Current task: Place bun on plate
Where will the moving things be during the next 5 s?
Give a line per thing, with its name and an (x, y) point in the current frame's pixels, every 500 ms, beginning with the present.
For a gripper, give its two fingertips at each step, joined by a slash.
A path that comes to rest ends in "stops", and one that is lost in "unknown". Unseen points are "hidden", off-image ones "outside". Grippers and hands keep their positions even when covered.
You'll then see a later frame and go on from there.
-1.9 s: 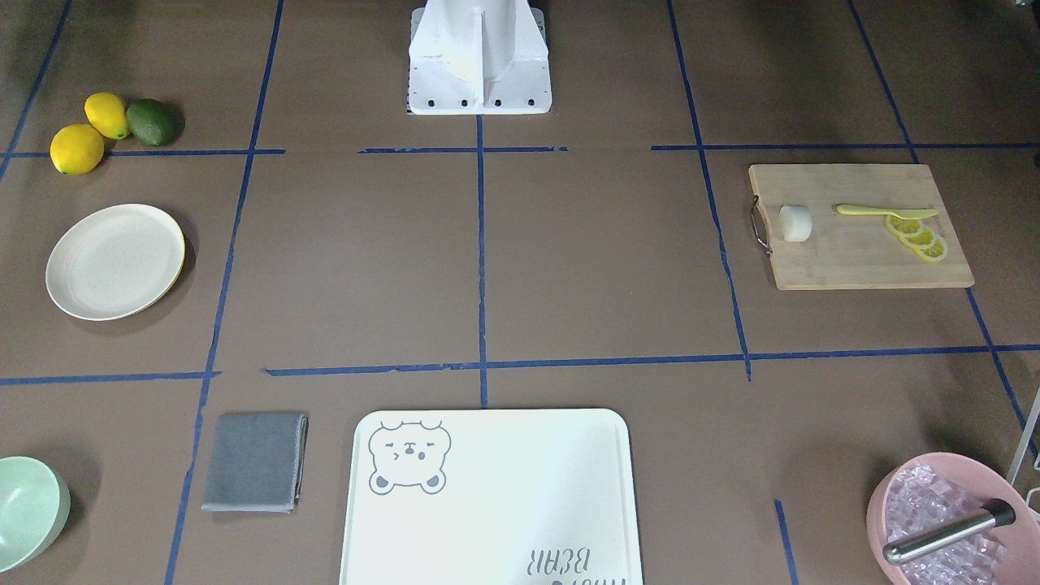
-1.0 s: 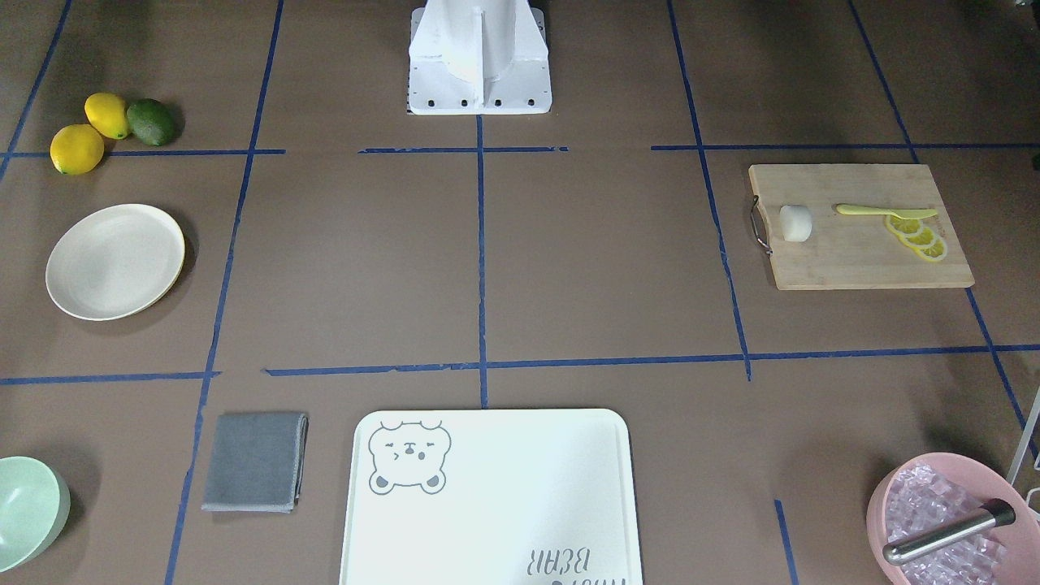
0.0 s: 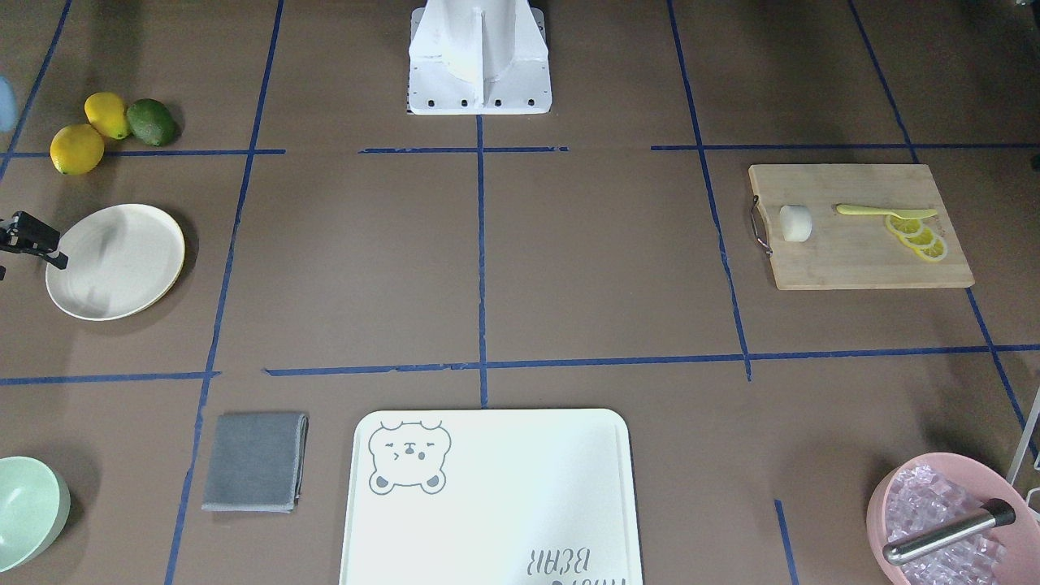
white round plate: (115, 262) (118, 262) (121, 262) (158, 271) (230, 289) (320, 285) (414, 276) (478, 270) stops
robot's right gripper: (62, 265)/(3, 277) (79, 268)/(27, 277) (69, 272)/(54, 274) (77, 275)/(73, 276) (151, 290)/(148, 291) (300, 288)/(297, 289) (398, 269)/(396, 269) (422, 261)/(419, 262) (427, 264)/(401, 266) (336, 300)/(277, 301) (113, 321)/(39, 334)

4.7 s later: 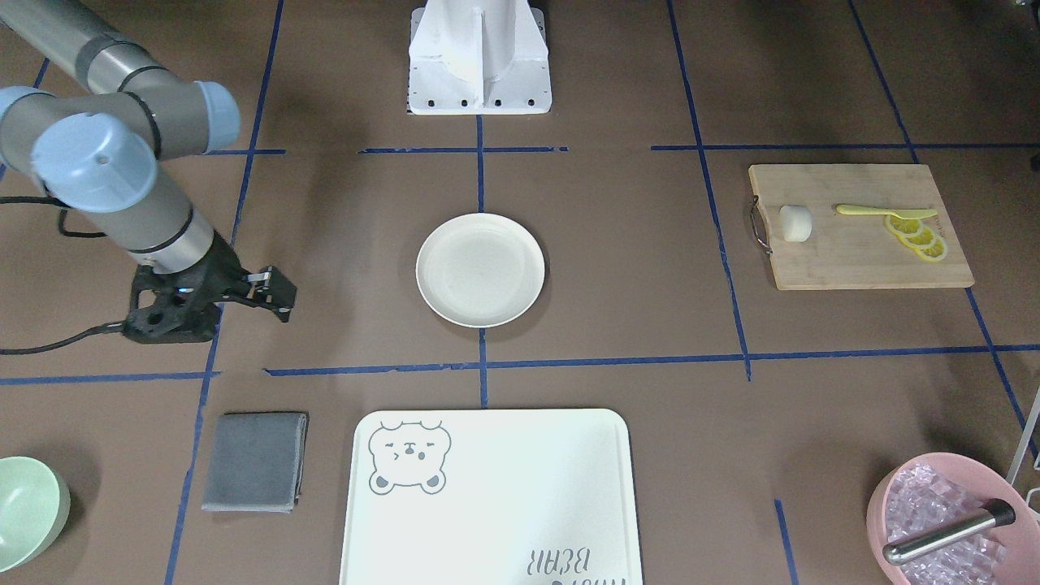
small white bun: (795, 223) (795, 223) (795, 223) (795, 223) (795, 223) (795, 223) (795, 223) (787, 220) (779, 216) (657, 228) (527, 240)
robot's left gripper: outside/(1018, 154) outside/(1021, 159) outside/(1027, 186) (1017, 218)/(955, 199) (911, 221)/(857, 214) (834, 221)/(783, 219) (809, 218)/(762, 215) (784, 219)/(774, 219) (753, 209)/(743, 208) (643, 229)/(633, 229) (531, 239)/(520, 240)
robot's right gripper: (253, 318)/(187, 323) outside outside outside stops

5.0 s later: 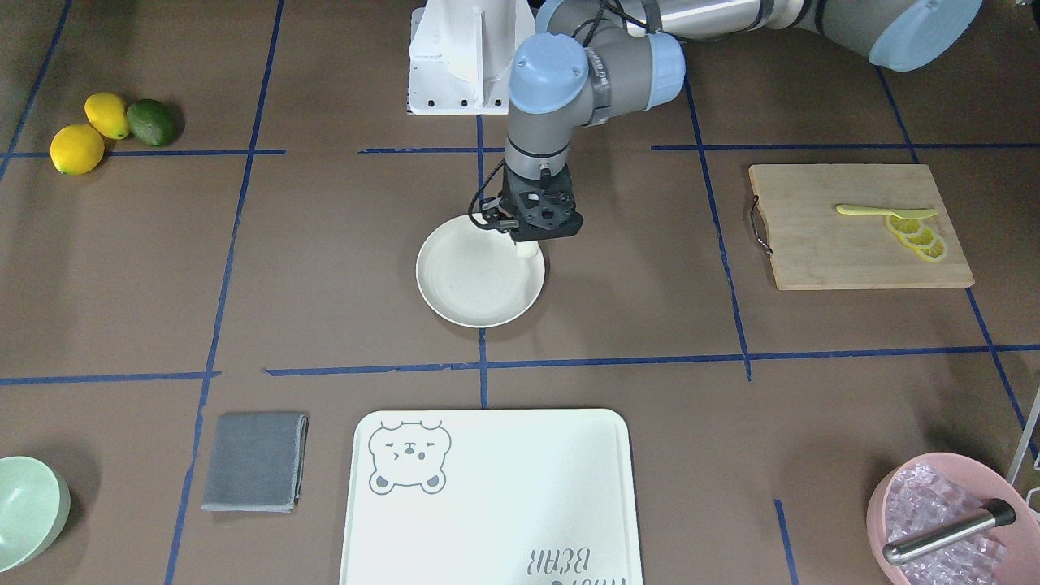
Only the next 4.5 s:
small white bun: (525, 240) (501, 245) (478, 249) stops
robot's left gripper: (529, 238)/(519, 240) (484, 247)/(468, 249) (499, 245)/(451, 250) (565, 235)/(509, 235) (757, 222)/(695, 214) (974, 206)/(906, 193) outside/(1020, 177) outside stops

